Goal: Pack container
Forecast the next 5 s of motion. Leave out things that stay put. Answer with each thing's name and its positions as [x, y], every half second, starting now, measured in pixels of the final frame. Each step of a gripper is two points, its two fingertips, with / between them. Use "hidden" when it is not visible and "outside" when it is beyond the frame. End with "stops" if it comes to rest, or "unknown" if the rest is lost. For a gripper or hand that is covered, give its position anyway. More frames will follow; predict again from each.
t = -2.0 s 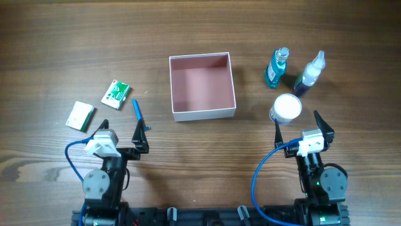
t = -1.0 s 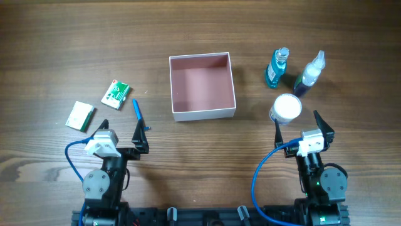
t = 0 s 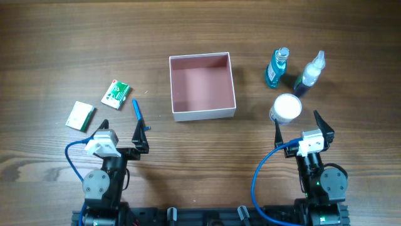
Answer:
teal mouthwash bottle: [276, 68] [276, 68] [276, 68] [276, 68] [276, 68] [276, 68] [276, 68] [276, 68] [276, 68] [277, 67] [251, 44]
robot's left gripper: [108, 120]/[140, 120] [110, 120]/[139, 119] [106, 117]/[136, 110] [109, 112]/[140, 101] stops
robot's right gripper: [277, 120]/[313, 112] [278, 119]/[313, 112] [283, 98]/[318, 93] [269, 94]/[300, 89] [277, 56]/[311, 54] [265, 64]/[295, 63] [267, 62]/[288, 62] [271, 63]/[285, 63] [274, 63]/[284, 63] [275, 59]/[285, 59] [247, 44]/[259, 42]

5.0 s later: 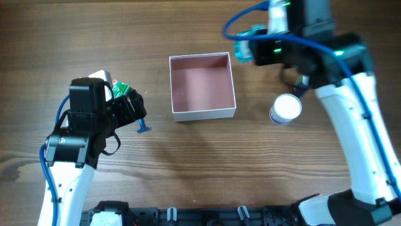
teal mouthwash bottle: [251, 44] [210, 61] [192, 68] [190, 68] stops
robot's right gripper: [247, 44]/[259, 42] [191, 61]/[202, 60] [189, 66]/[199, 65] [186, 68]/[202, 67] [182, 68]/[206, 66] [210, 54]/[245, 55] [312, 48]/[346, 64] [300, 66]/[331, 79] [300, 65]/[330, 78] [297, 71]/[324, 81] [302, 72]/[319, 79]

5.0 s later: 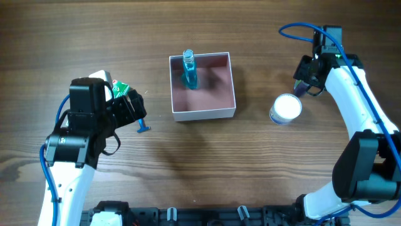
clear pump bottle with purple liquid: [309, 76] [309, 76] [309, 75] [308, 75] [311, 71] [314, 67] [298, 63] [250, 63] [219, 65] [214, 69] [211, 71]
robot's right gripper: [302, 72]/[319, 79] [303, 72]/[318, 78] [303, 67]/[319, 74] [305, 68]/[317, 73] [306, 68]/[317, 72] [309, 69]/[322, 72] [287, 61]/[302, 61] [235, 54]/[250, 53] [210, 57]/[223, 57] [207, 60]/[219, 59] [203, 61]/[221, 60]

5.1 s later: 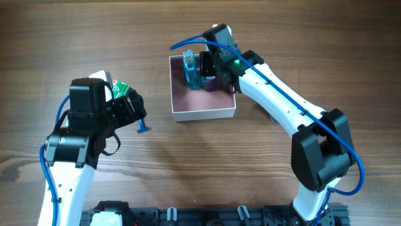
white jar with blue label: [286, 109] [286, 109] [286, 109] [286, 109] [286, 109] [286, 109] [285, 109] [283, 106] [271, 87] [228, 68] [222, 85]
robot's right gripper: [203, 61]/[221, 60] [204, 70]/[226, 67] [227, 69]/[260, 70] [296, 78]/[328, 95] [275, 98]/[303, 110] [269, 105]/[298, 115] [272, 107]/[296, 115] [272, 107]/[295, 115] [266, 76]/[291, 81] [214, 77]/[240, 71] [208, 89]/[232, 84]

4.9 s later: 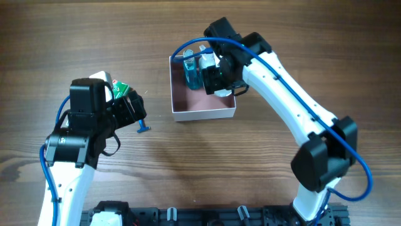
white jar with blue label: [222, 84] [221, 88] [223, 90] stops
robot's left gripper: [110, 111]/[141, 100] [110, 111]/[141, 100] [110, 111]/[141, 100] [110, 111]/[141, 100] [110, 111]/[141, 101] [110, 111]/[141, 101] [110, 111]/[141, 101] [110, 111]/[141, 101] [107, 112]/[138, 101] [93, 86]/[124, 80] [104, 92]/[131, 94]
robot's right gripper: [209, 88]/[233, 82] [209, 94]/[233, 89] [214, 94]/[237, 88] [217, 99]/[240, 92] [215, 95]/[238, 89] [213, 96]/[240, 89] [214, 95]/[238, 88] [215, 76]/[240, 71] [321, 36]/[355, 55] [321, 50]/[354, 67] [321, 50]/[354, 67]

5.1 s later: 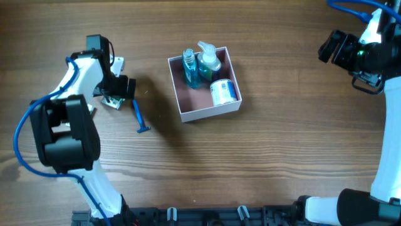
white jar with blue label: [223, 92] [223, 92] [223, 92] [223, 92] [223, 92] [223, 92] [223, 92] [223, 92] [221, 94] [210, 102] [202, 103]
green and white soap pack: [116, 94] [117, 96] [120, 93] [145, 74] [187, 81] [188, 90] [189, 98] [189, 99] [187, 100] [178, 99] [176, 98]
white box with pink interior: [204, 85] [204, 85] [204, 85] [204, 85] [204, 85] [204, 85] [204, 85] [204, 85] [203, 86] [197, 89] [194, 89]
robot's left gripper: [105, 94]/[132, 96] [113, 100]/[126, 102] [113, 100]/[125, 101] [145, 72]/[158, 70] [182, 82]/[195, 80] [182, 91]/[196, 89] [180, 95]/[197, 92] [190, 95]/[192, 95] [184, 108]/[186, 108] [164, 102]/[167, 102] [156, 90]/[170, 89]

